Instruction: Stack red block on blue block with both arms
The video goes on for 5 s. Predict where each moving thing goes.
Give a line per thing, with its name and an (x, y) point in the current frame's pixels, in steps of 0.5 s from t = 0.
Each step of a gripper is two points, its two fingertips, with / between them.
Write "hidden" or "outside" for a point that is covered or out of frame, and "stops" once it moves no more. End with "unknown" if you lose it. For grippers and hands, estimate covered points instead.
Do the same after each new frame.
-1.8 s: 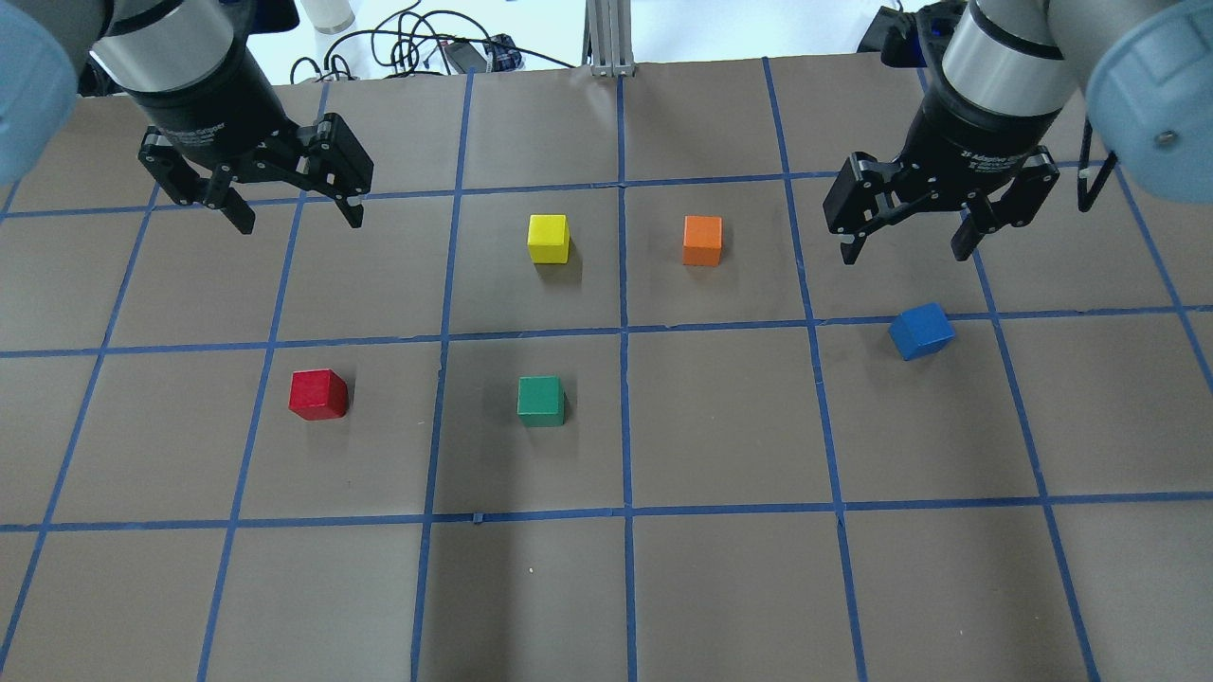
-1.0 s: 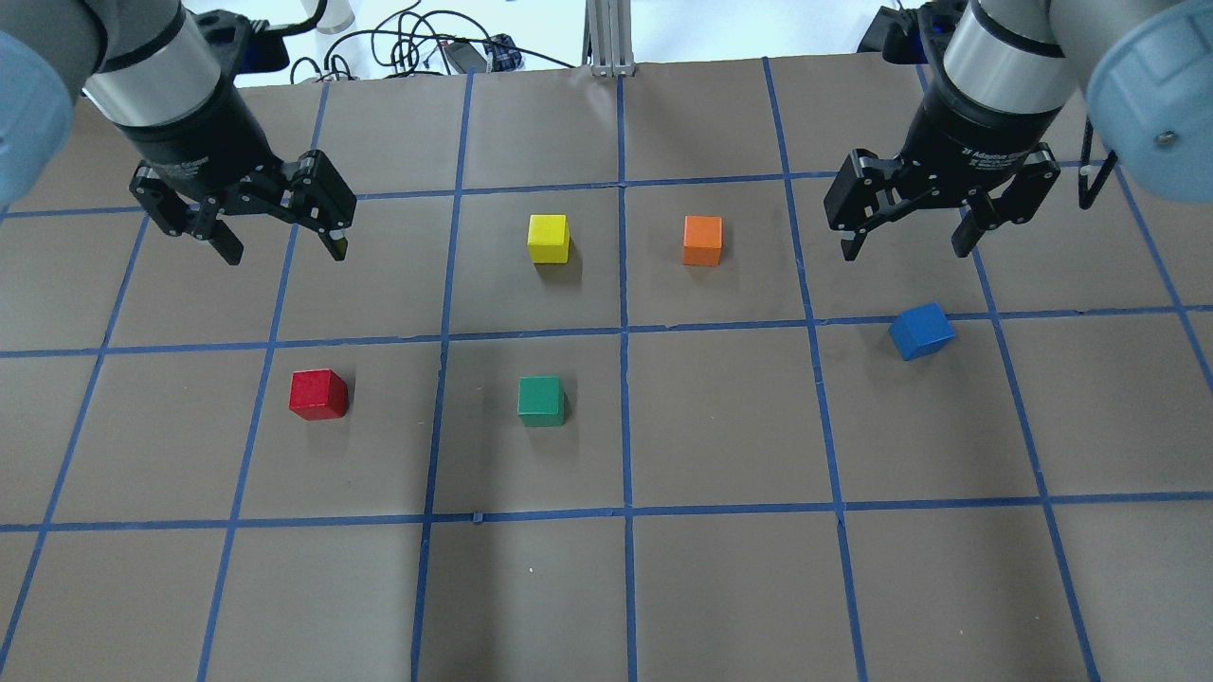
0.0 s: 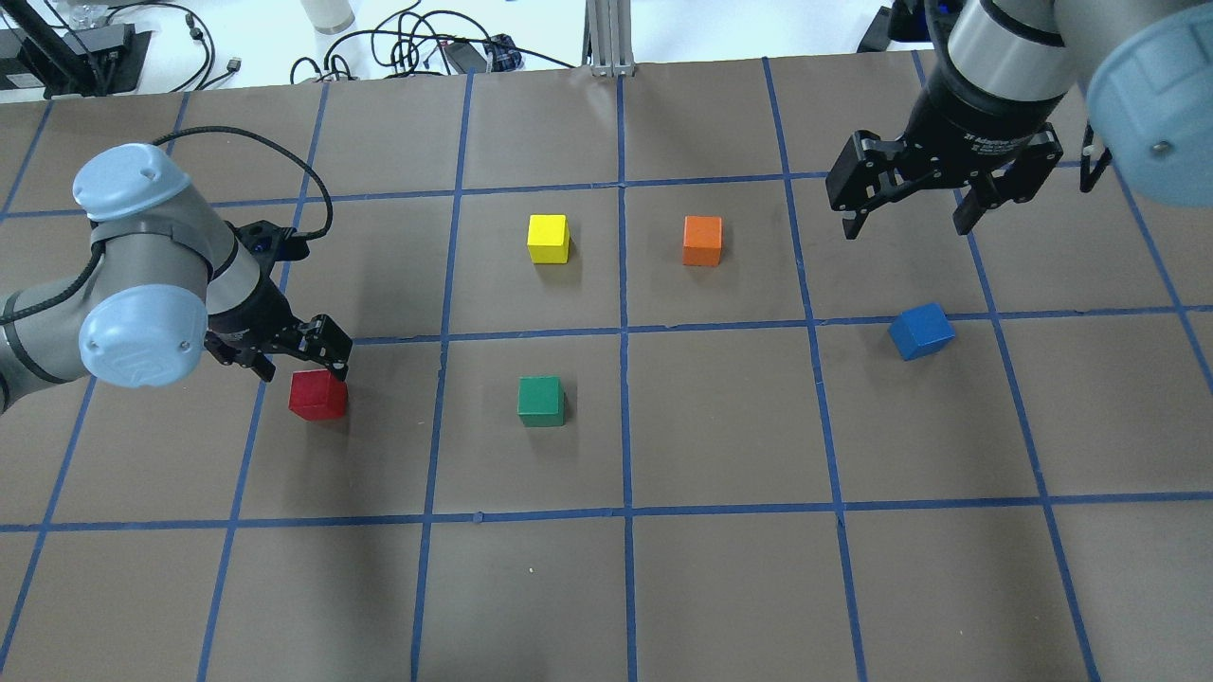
red block: (318, 394) (318, 390) (326, 385) (441, 357) (556, 330) (609, 305) (617, 314) stops
robot's left gripper: (274, 372)/(341, 371) (284, 399)/(346, 398) (303, 385)/(340, 385) (410, 327)/(449, 329) (540, 328)/(580, 331) (589, 307)/(627, 310) (591, 311)/(640, 315) (485, 244)/(555, 245) (340, 221)/(423, 219) (279, 224)/(372, 223) (258, 215)/(357, 207)
robot's right gripper: (851, 232)/(952, 229) (851, 228)/(952, 225) (850, 235)/(951, 232) (855, 242)/(956, 238) (860, 252)/(961, 247) (859, 251)/(960, 247) (857, 250)/(957, 246) (849, 255)/(947, 252) (814, 237)/(906, 239) (708, 240)/(788, 246) (635, 257)/(709, 263)

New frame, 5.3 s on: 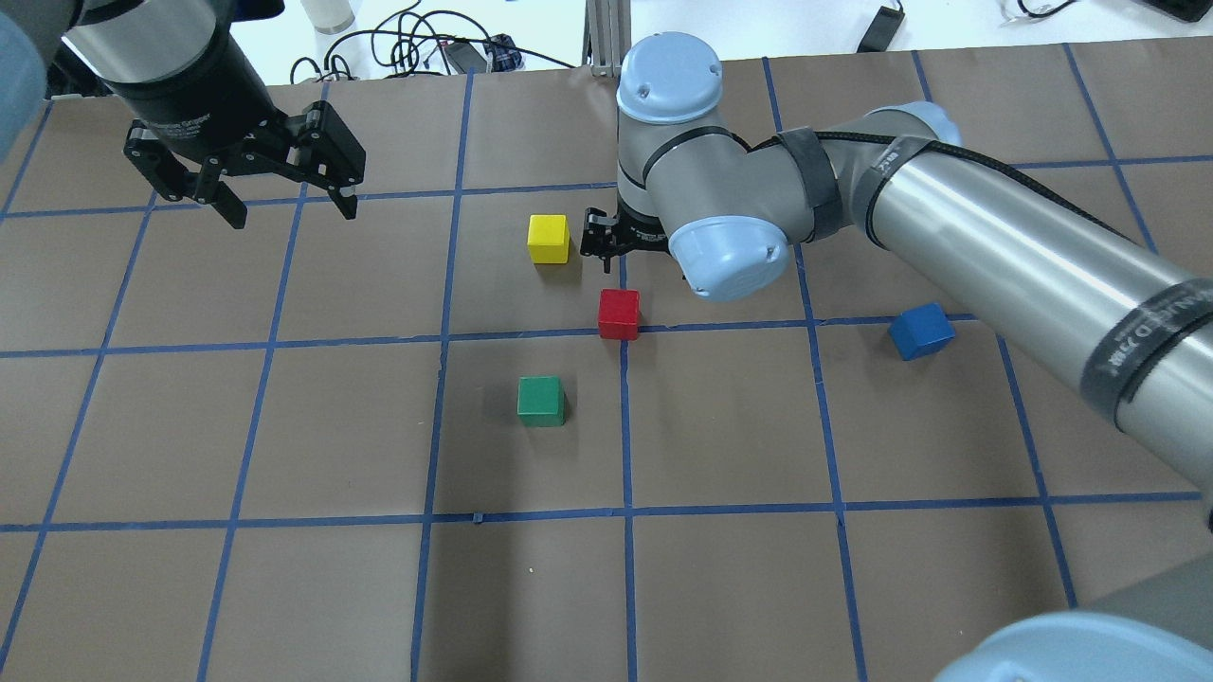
red block: (618, 314) (618, 314) (618, 314) (618, 314) (621, 314) (638, 285) (710, 246) (800, 233) (890, 236) (922, 259) (932, 288)
robot's left gripper: (248, 219)/(349, 210) (231, 224)/(336, 218) (231, 228)/(335, 222) (228, 234)/(333, 229) stops
robot's right gripper: (612, 266)/(684, 273) (597, 278)/(664, 287) (586, 296)/(651, 306) (589, 308)/(653, 317) (601, 315)/(641, 321) (610, 291)/(648, 297) (684, 243)/(726, 250) (786, 224)/(832, 228) (873, 237)/(918, 231) (898, 268)/(939, 258) (906, 295)/(945, 286)

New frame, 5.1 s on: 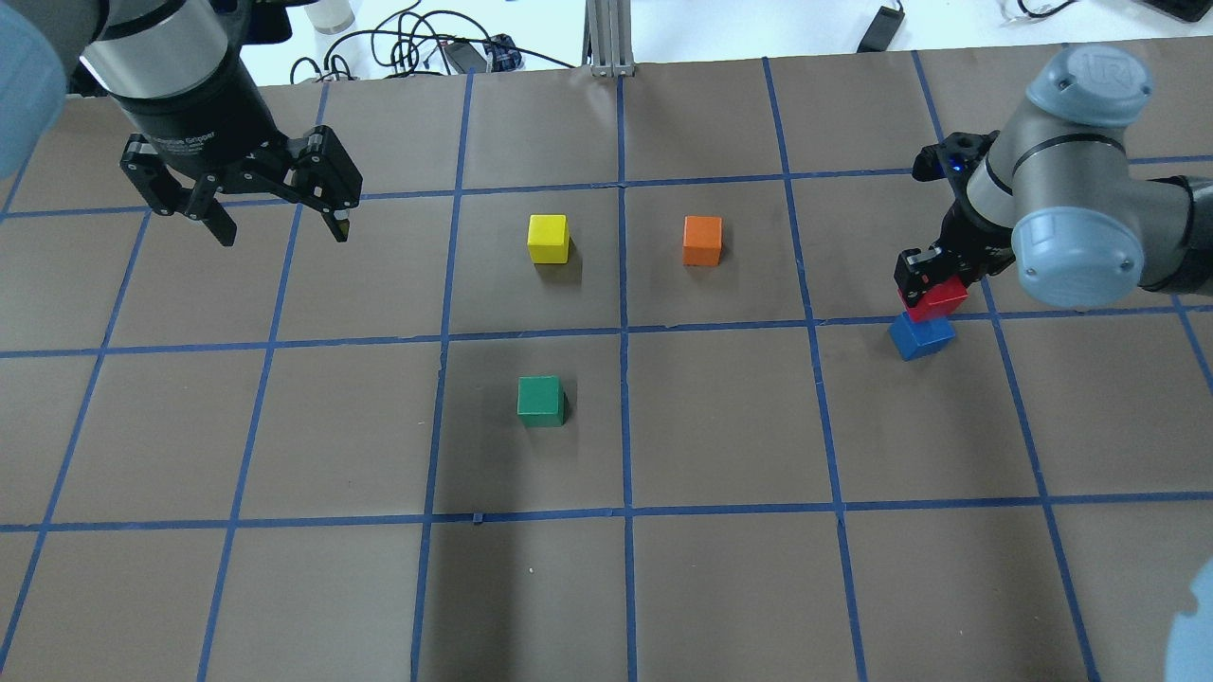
robot's right gripper: (909, 301)/(948, 292) (910, 312)/(949, 304) (909, 321)/(949, 313) (916, 321)/(956, 313) (915, 326)/(955, 317) (914, 325)/(954, 316) (914, 325)/(953, 316) (911, 323)/(957, 312) (913, 305)/(977, 292) (948, 258)/(1032, 249) (898, 227)/(992, 222)

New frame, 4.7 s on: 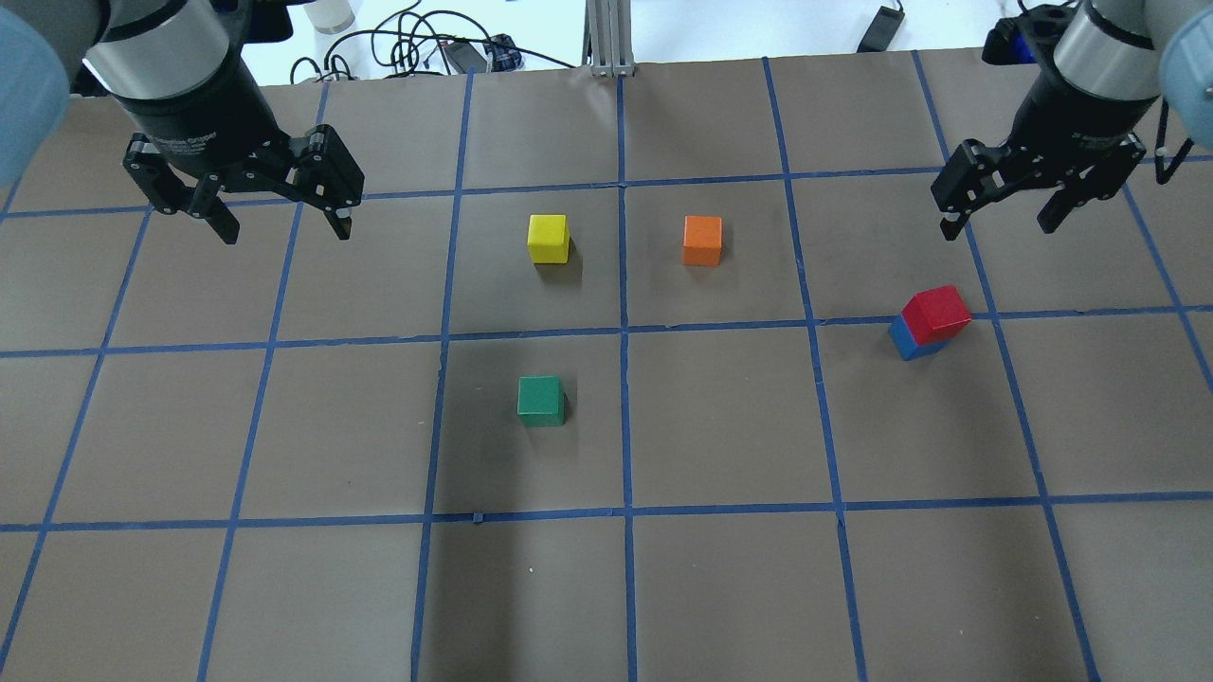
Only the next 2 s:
robot's right gripper: (945, 234)/(1035, 228) (870, 230)/(964, 225) (861, 233)/(957, 228) (858, 240)/(956, 238) (857, 240)/(955, 238)

